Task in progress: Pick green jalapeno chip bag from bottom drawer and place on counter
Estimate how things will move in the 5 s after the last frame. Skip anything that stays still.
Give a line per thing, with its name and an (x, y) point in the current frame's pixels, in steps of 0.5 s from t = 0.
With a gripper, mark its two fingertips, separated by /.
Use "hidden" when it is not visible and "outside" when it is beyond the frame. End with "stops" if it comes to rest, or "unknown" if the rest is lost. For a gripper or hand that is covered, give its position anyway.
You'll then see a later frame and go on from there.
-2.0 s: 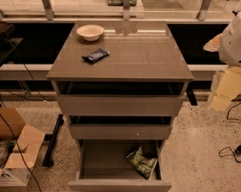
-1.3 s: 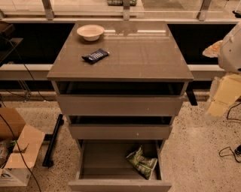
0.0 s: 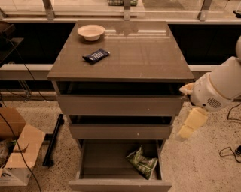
robot gripper with yellow fingers: (180, 89)/(179, 139) (174, 102)/(175, 144) (167, 112)/(167, 150) (158, 120)/(157, 157) (152, 127)/(149, 161) (147, 134)/(142, 165) (143, 140)/(135, 169) (143, 140)/(134, 169) (141, 143)/(131, 170) (140, 148)/(129, 172) (142, 149)/(131, 170)

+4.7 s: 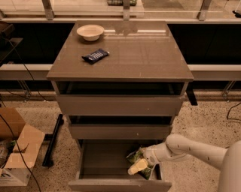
green jalapeno chip bag: (143, 162) (143, 162) (143, 162) (143, 162) (143, 162) (143, 162) (142, 162) (139, 163) (135, 164) stops
robot gripper with yellow fingers: (140, 149)/(130, 173) (143, 148)/(132, 168) (145, 148)/(133, 167) (145, 150)/(131, 167) (145, 152)/(132, 167) (144, 154)/(133, 168) (143, 158)/(133, 171) (140, 163)/(135, 170) (139, 165)/(137, 168) stops

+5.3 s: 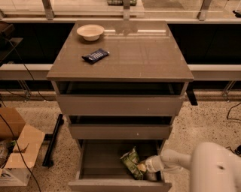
green jalapeno chip bag: (134, 163) (133, 155) (137, 150) (140, 140) (142, 131) (142, 128) (143, 117) (137, 92) (130, 68) (126, 43) (125, 30)
robot gripper with yellow fingers: (138, 165)/(137, 167) (138, 157)/(138, 159) (142, 152)/(143, 154) (147, 142)/(148, 145) (153, 133)/(153, 135) (153, 129)/(153, 132) (154, 117)/(154, 120) (148, 92)/(149, 95) (143, 66)/(144, 70) (137, 40)/(138, 44) (134, 27)/(135, 31)

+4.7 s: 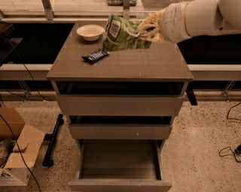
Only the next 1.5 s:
green jalapeno chip bag: (125, 35) (125, 27) (127, 41) (129, 57)
robot gripper with yellow fingers: (135, 32)/(136, 36) (134, 25)/(135, 29) (137, 22)/(137, 39) (140, 21)/(140, 51)

